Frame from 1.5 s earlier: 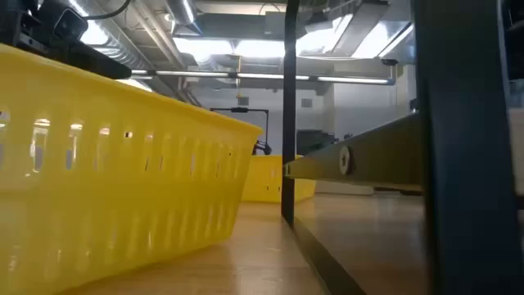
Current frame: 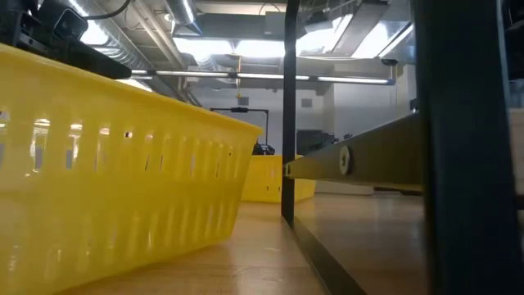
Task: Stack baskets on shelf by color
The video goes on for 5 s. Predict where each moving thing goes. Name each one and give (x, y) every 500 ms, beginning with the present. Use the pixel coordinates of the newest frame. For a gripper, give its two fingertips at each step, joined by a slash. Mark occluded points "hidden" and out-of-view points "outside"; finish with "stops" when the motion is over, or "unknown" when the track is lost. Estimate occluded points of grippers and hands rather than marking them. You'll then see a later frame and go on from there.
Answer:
left gripper: (131, 72)/(124, 77) (131, 72)/(124, 77) (131, 72)/(124, 77) (131, 37)/(108, 64) (129, 45)/(96, 46) (103, 58)/(89, 50) (92, 69)/(90, 63) (107, 101)/(102, 97) (121, 128)/(107, 124) (130, 149)/(110, 144) (133, 167)/(118, 161)

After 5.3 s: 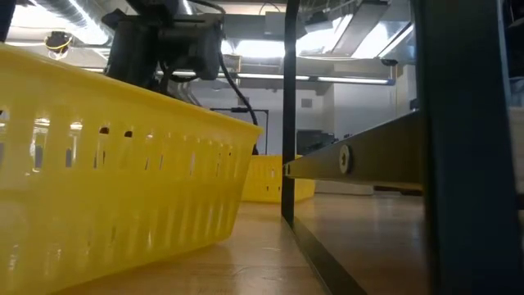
white plastic basket: hidden (149, 121) (187, 54) (242, 45) (225, 51) (209, 47) (193, 43) (185, 43) (185, 49) (179, 56) (171, 62)
left gripper: (131, 170)/(123, 166) (170, 105)/(166, 101) (229, 43)/(224, 38) (274, 10)/(266, 7) (249, 23)/(244, 16) (231, 13)/(226, 9) (212, 2)/(208, 1) (199, 0)/(196, 0) (196, 1)/(193, 0) (196, 18)/(192, 15) (196, 39)/(192, 35)
right gripper: outside outside outside outside outside outside (377, 22)/(383, 22) (317, 6)/(325, 10) (274, 14)/(277, 20) (268, 20)/(271, 27) (270, 25)/(273, 31)

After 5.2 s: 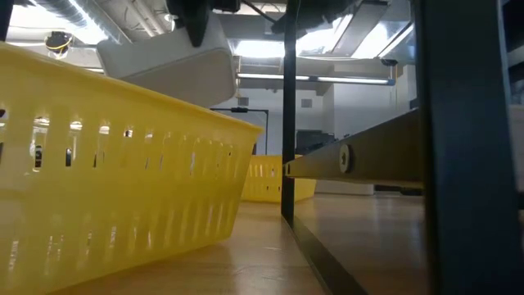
white plastic basket: (168, 64) (137, 57) (143, 69) (171, 64) (189, 57) (188, 54) (184, 52) (186, 52) (187, 52) (191, 54) (194, 56)
left gripper: (196, 47)/(192, 43) (167, 39)/(164, 36) (176, 64)/(174, 59) (194, 50)/(191, 45) (207, 31)/(203, 28) (206, 22)/(202, 19) (201, 14)/(198, 11) (200, 9)/(197, 7) (202, 9)/(198, 7) (208, 12)/(204, 9) (205, 16)/(207, 13)
right gripper: (270, 27)/(273, 33) (271, 30)/(274, 35) (270, 30)/(274, 35) (265, 20)/(274, 25) (252, 17)/(266, 27) (238, 23)/(252, 38) (233, 23)/(246, 38) (234, 23)/(246, 38) (235, 25)/(245, 38) (237, 30)/(245, 38) (240, 33)/(244, 38)

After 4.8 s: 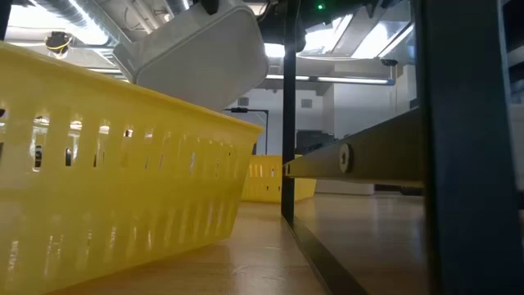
white plastic basket: (192, 56) (196, 57) (197, 54) (190, 42) (184, 36) (180, 34) (187, 35) (205, 40) (228, 32) (287, 10) (330, 1)
left gripper: (211, 13)/(207, 10) (193, 21)/(208, 18) (180, 26)/(209, 25) outside outside outside outside outside (163, 30)/(172, 23) (168, 34)/(163, 27) (169, 34)/(164, 27)
right gripper: (239, 33)/(244, 38) (240, 34)/(245, 38) (240, 31)/(244, 35) (235, 18)/(239, 22) (231, 8)/(235, 12) (228, 3)/(233, 7) (235, 5)/(239, 9) (250, 10)/(255, 14) (275, 5)/(279, 9) outside outside

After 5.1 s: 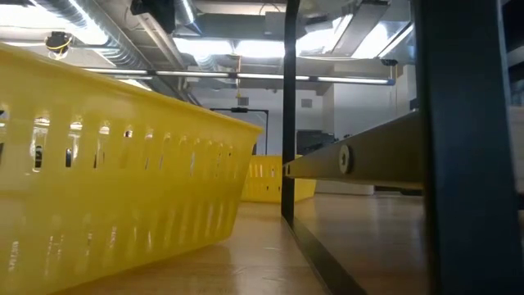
white plastic basket: (336, 0) hidden hidden hidden (430, 20) (438, 53) (446, 70) (454, 86) (463, 102) (470, 101) (454, 85)
left gripper: (169, 34)/(165, 27) (171, 33)/(166, 26) (171, 33)/(166, 26) (171, 33)/(166, 26) (172, 33)/(167, 26) (182, 42)/(176, 35) (184, 43)/(178, 36) (186, 43)/(180, 37) stops

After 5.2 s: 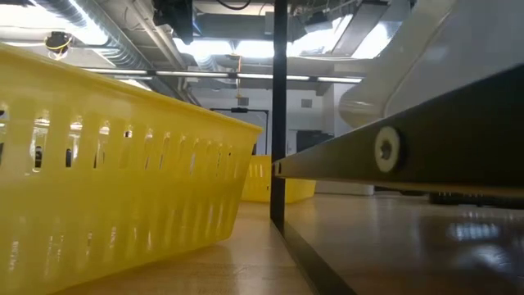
left gripper: (188, 44)/(182, 38) (188, 44)/(182, 38) (188, 44)/(182, 38) (188, 44)/(182, 38) (190, 43)/(183, 36) (192, 40)/(186, 34) (195, 37)/(188, 31) (196, 36)/(189, 30) (197, 36)/(191, 30) (199, 34)/(192, 28) (200, 32)/(193, 26)

